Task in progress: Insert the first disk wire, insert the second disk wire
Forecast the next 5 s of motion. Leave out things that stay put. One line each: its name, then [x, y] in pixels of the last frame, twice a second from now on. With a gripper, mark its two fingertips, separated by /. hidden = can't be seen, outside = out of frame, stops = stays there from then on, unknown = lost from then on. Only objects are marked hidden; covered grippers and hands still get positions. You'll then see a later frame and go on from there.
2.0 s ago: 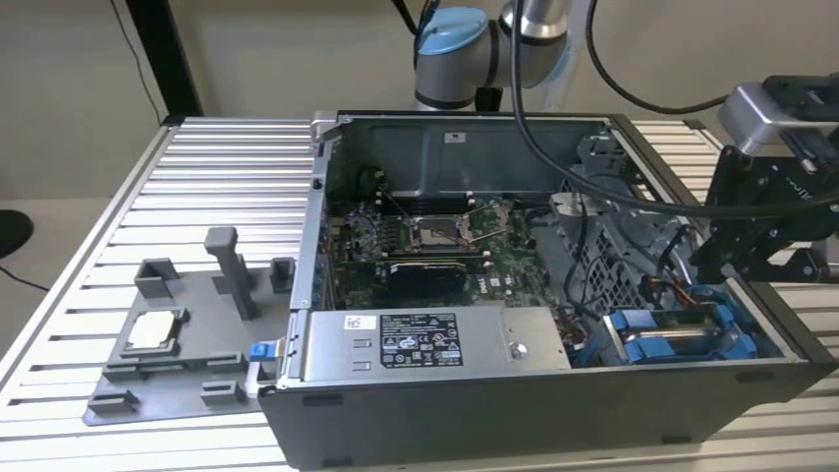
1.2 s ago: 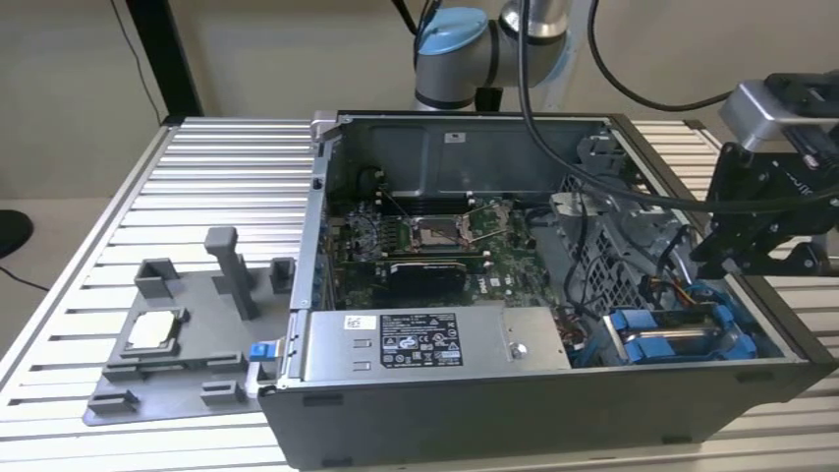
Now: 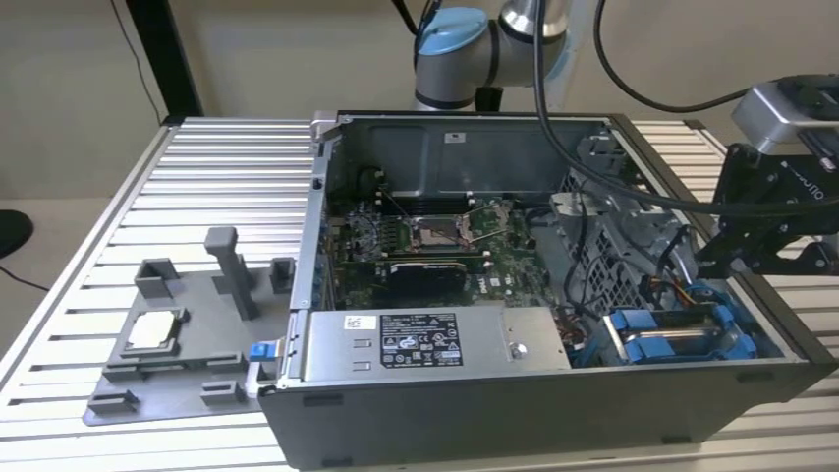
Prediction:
gripper: [697, 220]/[744, 298] [697, 220]/[744, 297] [709, 264]/[709, 264] [710, 264]/[710, 264] [698, 220]/[745, 297] [696, 221]/[743, 298] [693, 222]/[740, 298] [694, 222]/[742, 298] [695, 222]/[743, 298] [708, 265]/[708, 265] [707, 264]/[707, 264]

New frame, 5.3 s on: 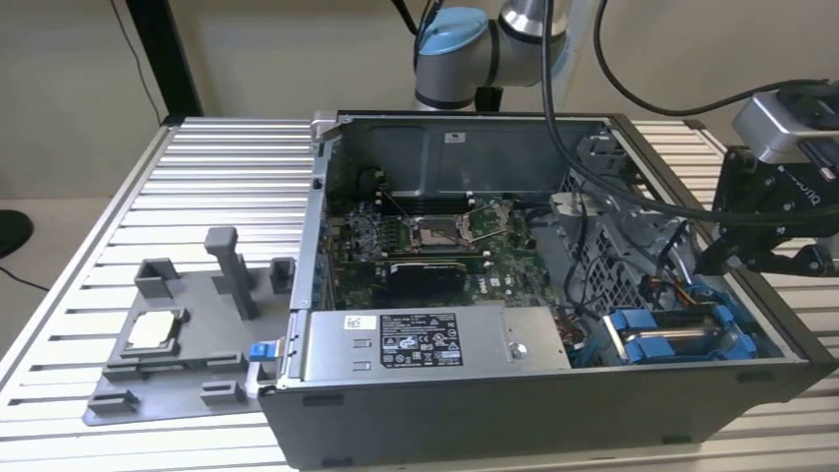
black disk cable: [674, 245] [673, 246] [673, 247] [673, 252] [673, 257] [673, 262] [673, 267] [671, 267] [668, 266] stops
gripper: [708, 264]/[708, 264] [707, 265]/[707, 265] [704, 269]/[704, 269] [701, 272]/[701, 272] [704, 279]/[704, 279] [705, 292]/[705, 292] [704, 299]/[704, 299] [695, 294]/[695, 294] stops

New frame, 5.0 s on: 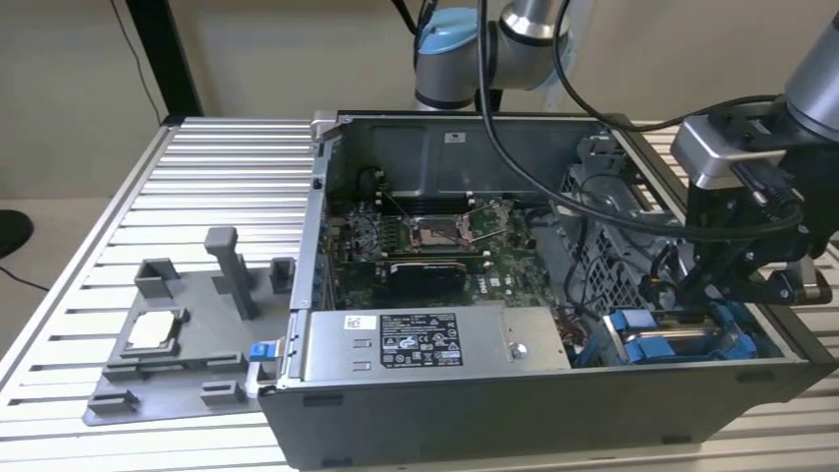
gripper: [690, 294]/[690, 294] [688, 297]/[688, 297] [685, 296]/[685, 296] [684, 296]/[684, 296] [685, 297]/[685, 297] [686, 299]/[686, 299] [686, 301]/[686, 301] [685, 302]/[685, 302] [683, 305]/[683, 305] stops

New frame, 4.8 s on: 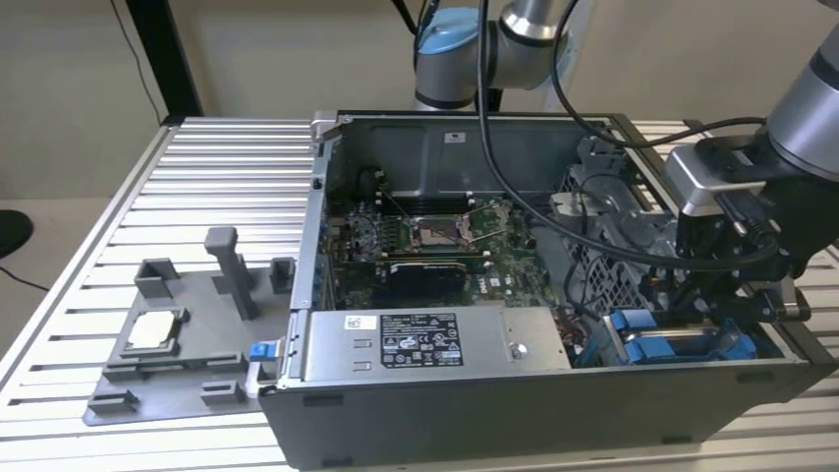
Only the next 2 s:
gripper: [679, 310]/[679, 310] [679, 310]/[679, 310] [679, 310]/[679, 310] [666, 262]/[713, 342] [677, 246]/[728, 328]

